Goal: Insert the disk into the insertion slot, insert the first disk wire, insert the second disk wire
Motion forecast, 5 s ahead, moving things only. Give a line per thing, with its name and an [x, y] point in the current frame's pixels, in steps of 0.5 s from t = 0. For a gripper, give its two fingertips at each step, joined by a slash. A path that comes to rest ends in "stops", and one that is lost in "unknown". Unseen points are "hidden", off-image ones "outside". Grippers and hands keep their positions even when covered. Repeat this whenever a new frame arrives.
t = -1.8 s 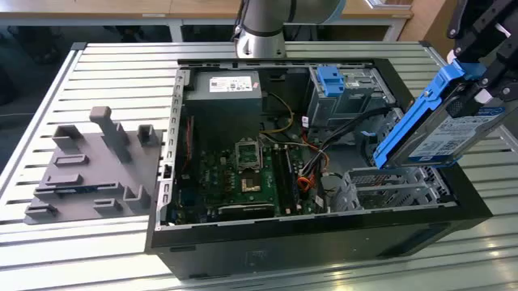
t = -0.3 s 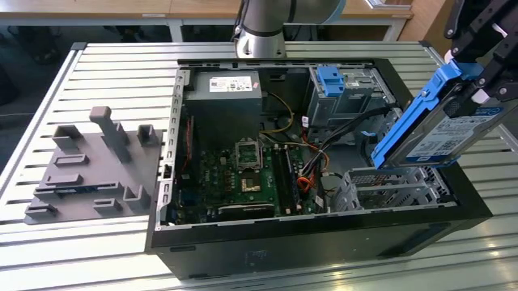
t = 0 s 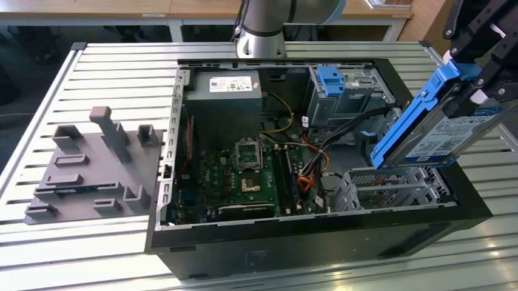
hard disk in blue caddy: [444, 120] [444, 120] [443, 121] [443, 122] [442, 123] [440, 123] [438, 124] [436, 125] [433, 128] [431, 130] [428, 133]
gripper: [437, 90]/[451, 110] [437, 91]/[450, 111] [436, 91]/[450, 111] [435, 93]/[449, 113] [434, 94]/[448, 114] [432, 94]/[445, 114] [430, 95]/[443, 115] [427, 97]/[439, 117] [423, 100]/[436, 120] [419, 105]/[431, 125] [418, 106]/[430, 126]

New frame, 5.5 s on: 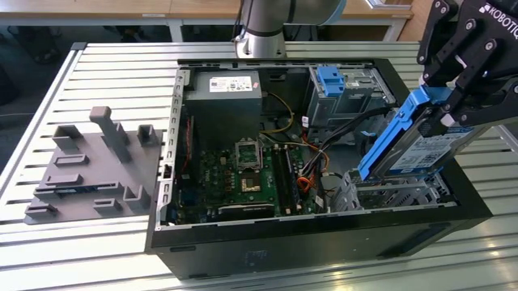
hard disk in blue caddy: [426, 136] [425, 136] [424, 137] [422, 139] [420, 140] [418, 142] [416, 144] [414, 147] [413, 149] [411, 150] [409, 151]
gripper: [416, 109]/[428, 129] [414, 110]/[426, 130] [413, 111]/[424, 130] [411, 113]/[422, 132] [408, 115]/[419, 135] [405, 117]/[415, 136] [403, 119]/[413, 138] [401, 122]/[411, 141] stops

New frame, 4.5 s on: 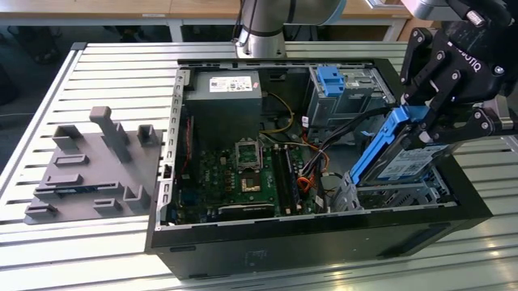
hard disk in blue caddy: [411, 150] [409, 151] [407, 153] [405, 155] [404, 157] [402, 160] [400, 161] [399, 162] stops
gripper: [399, 125]/[409, 144] [399, 126]/[408, 144] [398, 127]/[407, 146] [394, 133]/[403, 151] [391, 137]/[400, 156] [391, 138]/[399, 156] [390, 138]/[399, 157] [389, 140]/[398, 158] [388, 142]/[396, 160] stops

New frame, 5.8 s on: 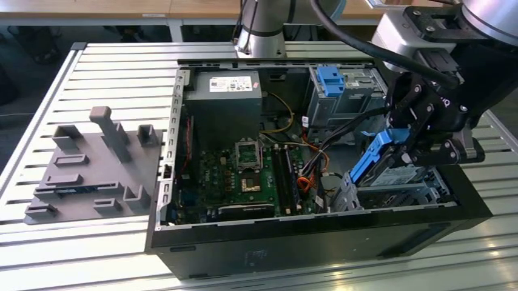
hard disk in blue caddy: [396, 166] [395, 166] [395, 167] [394, 167] [394, 168] [393, 168] [393, 169] [391, 170] [384, 177] [370, 191] [367, 194]
gripper: [386, 145]/[394, 163] [385, 145]/[394, 163] [385, 146]/[393, 164] [385, 147]/[393, 165] [384, 147]/[392, 165] [384, 148]/[392, 166] [383, 150]/[391, 167] [382, 151]/[390, 169] [381, 150]/[390, 171] stops

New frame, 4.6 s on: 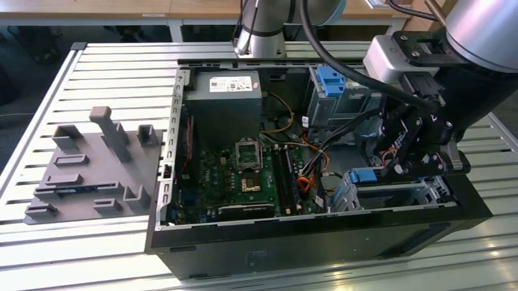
gripper: [379, 151]/[389, 173] [379, 154]/[387, 173] [381, 162]/[383, 167] [381, 165]/[381, 165] [381, 165]/[381, 166] [380, 166]/[381, 166] [383, 166]/[383, 166] [385, 165]/[386, 166] [391, 165]/[391, 165] [391, 164]/[392, 164] [397, 163]/[397, 164]

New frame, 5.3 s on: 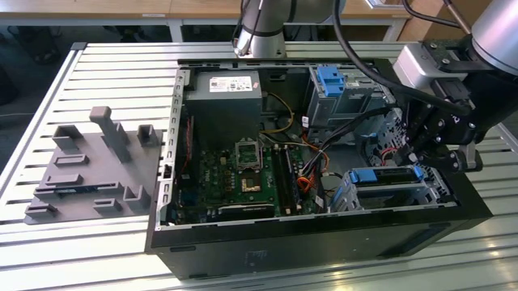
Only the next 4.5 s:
gripper: [402, 162]/[402, 162] [402, 154]/[403, 155] [401, 150]/[401, 151] stops

